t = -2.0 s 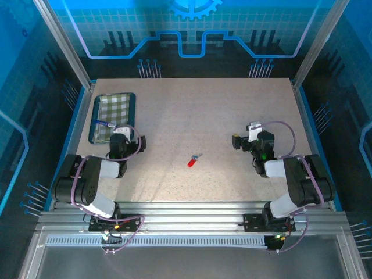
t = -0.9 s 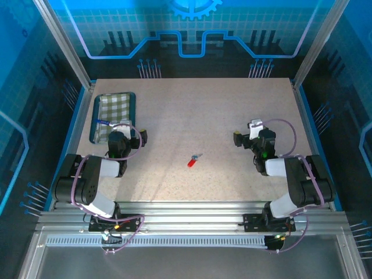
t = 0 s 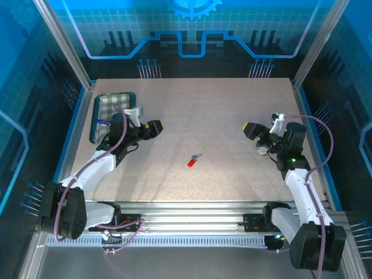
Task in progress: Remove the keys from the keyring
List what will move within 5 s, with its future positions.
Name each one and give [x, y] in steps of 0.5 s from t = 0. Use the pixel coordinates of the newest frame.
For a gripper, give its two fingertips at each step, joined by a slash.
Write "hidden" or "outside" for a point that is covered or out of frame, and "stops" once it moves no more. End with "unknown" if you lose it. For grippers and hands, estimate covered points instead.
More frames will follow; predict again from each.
keyring with key and red tag: [194, 160] [194, 160] [194, 160] [194, 160] [194, 160] [194, 160] [195, 160] [195, 160] [194, 161] [194, 159] [197, 150]
robot's left gripper: [151, 126]/[162, 124] [188, 146]/[195, 149] [195, 153]/[199, 161] [196, 154]/[199, 162] [197, 155]/[199, 162] [197, 156]/[199, 162] [197, 158]/[197, 159] [198, 156]/[199, 158] [194, 159]/[196, 162] [195, 159]/[195, 159] [197, 149]/[197, 149]
robot's right gripper: [244, 125]/[253, 129] [231, 145]/[238, 147] stops

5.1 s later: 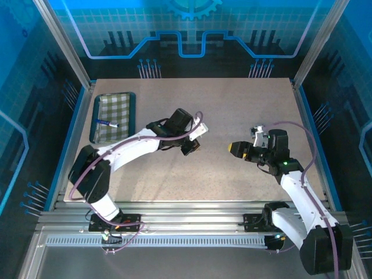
keyring with key and red tag: [197, 148] [204, 145] [205, 145] [205, 145] [205, 145] [207, 142] [210, 139] stops
robot's left gripper: [198, 145]/[198, 146] [203, 141]/[203, 142] [206, 142]/[206, 142] [206, 142]/[206, 142] [205, 140]/[205, 141] [202, 128]/[205, 138] [199, 128]/[204, 136] [206, 131]/[212, 140] [207, 129]/[212, 136] [206, 136]/[211, 142] [207, 137]/[212, 144]
robot's right gripper: [229, 147]/[236, 149] [220, 143]/[225, 143] [209, 144]/[211, 141] [208, 143]/[209, 141] [207, 141]/[207, 140] [208, 138]/[208, 138] [214, 135]/[214, 135] stops

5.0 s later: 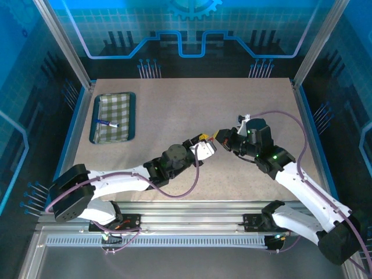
keyring with key and red tag: [212, 139] [212, 139] [209, 134] [206, 133] [205, 136] [206, 137] [206, 137] [208, 136] [210, 139] stops
robot's left gripper: [207, 137]/[212, 144] [211, 138]/[212, 139] [210, 136]/[211, 136] [198, 125]/[198, 125] [203, 132]/[203, 132] [203, 131]/[203, 131] [202, 130]/[203, 133] [192, 123]/[195, 133] [197, 125]/[197, 133] [201, 131]/[200, 139] [207, 135]/[205, 139]
robot's right gripper: [215, 135]/[215, 136] [214, 136]/[214, 137] [222, 129]/[225, 134] [225, 129]/[228, 128] [208, 131]/[209, 127] [206, 134]/[207, 129] [206, 131]/[206, 130] [210, 131]/[210, 131] [210, 135]/[210, 134] stops

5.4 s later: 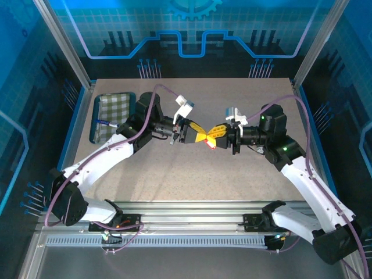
keyring with key and red tag: [209, 141] [207, 140] [205, 137] [203, 135] [205, 134] stops
robot's left gripper: [206, 136]/[206, 136] [205, 136]/[205, 137] [205, 132]/[205, 132] [203, 131]/[203, 131] [199, 126]/[200, 134] [203, 127]/[200, 133] [204, 128]/[202, 132] stops
robot's right gripper: [208, 137]/[208, 135] [219, 128]/[222, 121] [209, 134]/[210, 128] [206, 132]/[206, 131] [208, 131]/[208, 131] [209, 134]/[209, 133] [208, 134]/[208, 133] [208, 132]/[208, 132] [208, 132]/[208, 132] [208, 134]/[208, 132] [216, 139]/[218, 128]

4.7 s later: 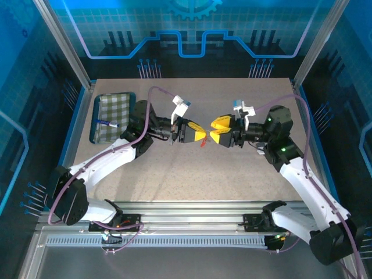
robot's right gripper: [212, 133]/[212, 125] [212, 145]/[215, 131] [208, 140]/[209, 126] [206, 136]/[207, 127] [207, 136]/[208, 130] [209, 139]/[209, 133] [206, 141]/[208, 130] [206, 138]/[207, 132] [207, 136]/[208, 134] [207, 139]/[207, 136] [207, 141]/[207, 140]

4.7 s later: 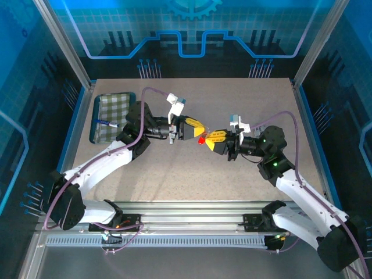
robot's left gripper: [204, 128]/[204, 128] [203, 129]/[203, 129] [203, 128]/[203, 128] [203, 127]/[203, 127] [202, 127]/[202, 127] [201, 128]/[201, 128] [201, 125]/[201, 130] [199, 121]/[198, 131] [197, 125]/[196, 138] [198, 125]/[201, 141] [200, 122]/[203, 132]
robot's right gripper: [207, 141]/[207, 138] [206, 143]/[207, 141] [204, 143]/[204, 141] [202, 137]/[202, 134] [204, 134]/[204, 134] [206, 135]/[206, 135] [206, 136]/[206, 136] [210, 134]/[210, 133] [210, 132]/[210, 131] [209, 130]/[209, 130] [209, 129]/[209, 129]

